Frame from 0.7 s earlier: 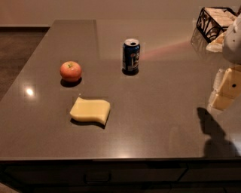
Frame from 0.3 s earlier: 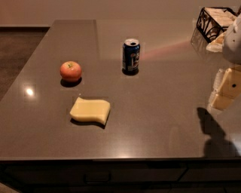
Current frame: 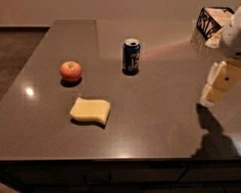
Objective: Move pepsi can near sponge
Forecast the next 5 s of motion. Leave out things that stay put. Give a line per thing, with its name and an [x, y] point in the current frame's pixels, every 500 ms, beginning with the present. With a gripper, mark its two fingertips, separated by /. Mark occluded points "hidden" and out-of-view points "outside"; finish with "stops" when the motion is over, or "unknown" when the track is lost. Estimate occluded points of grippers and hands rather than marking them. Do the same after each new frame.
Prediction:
blue pepsi can: [131, 56] [131, 56] [131, 56] [131, 56] [131, 56] [131, 56] [132, 55] [133, 54] [129, 55] [121, 58] [107, 64]
robot gripper: [204, 104]/[207, 44] [183, 84]/[199, 35] [164, 71]/[185, 30] [147, 61]/[169, 28] [130, 52]/[153, 26] [122, 53]/[146, 28] [123, 53]/[138, 36] [125, 54]/[133, 43] [123, 55]/[131, 43] [115, 59]/[123, 46] [101, 67]/[108, 51]

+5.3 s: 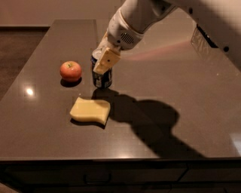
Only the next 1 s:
blue pepsi can: [102, 69] [99, 75] [99, 79]
robot gripper: [96, 72]/[104, 55] [94, 78]/[101, 61] [94, 82]/[100, 65]

